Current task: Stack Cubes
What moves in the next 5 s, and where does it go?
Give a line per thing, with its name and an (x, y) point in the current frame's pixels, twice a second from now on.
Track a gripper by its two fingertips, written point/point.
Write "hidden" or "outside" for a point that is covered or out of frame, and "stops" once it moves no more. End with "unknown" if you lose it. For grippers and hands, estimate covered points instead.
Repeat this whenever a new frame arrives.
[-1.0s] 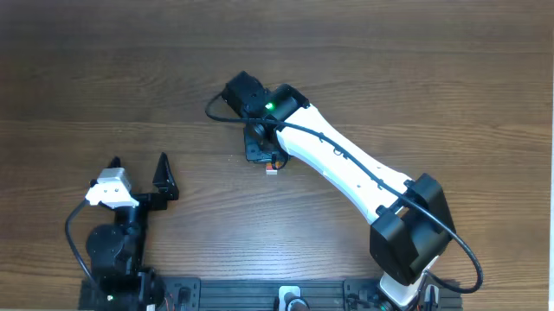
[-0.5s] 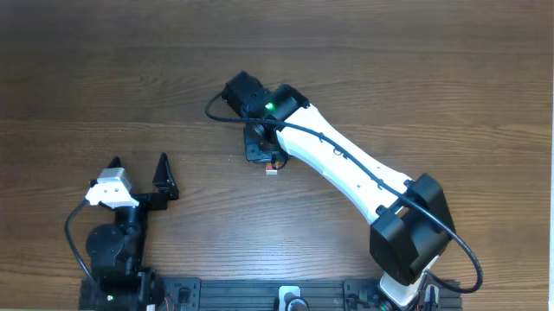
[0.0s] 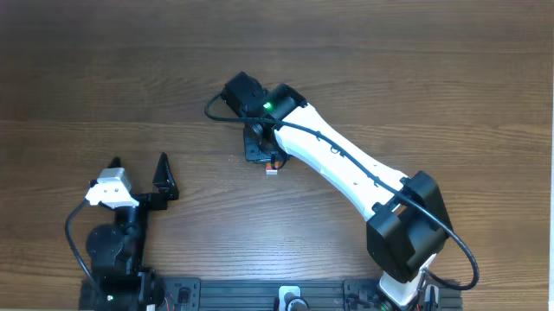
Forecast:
robot's right gripper: (269, 152)/(275, 152) (260, 153)/(284, 151) (251, 153)/(293, 148) (282, 95)/(329, 93) (379, 109)/(431, 117) (396, 156)/(445, 164) (393, 159)/(441, 162) (378, 159)/(423, 158) (373, 160)/(418, 158) stops

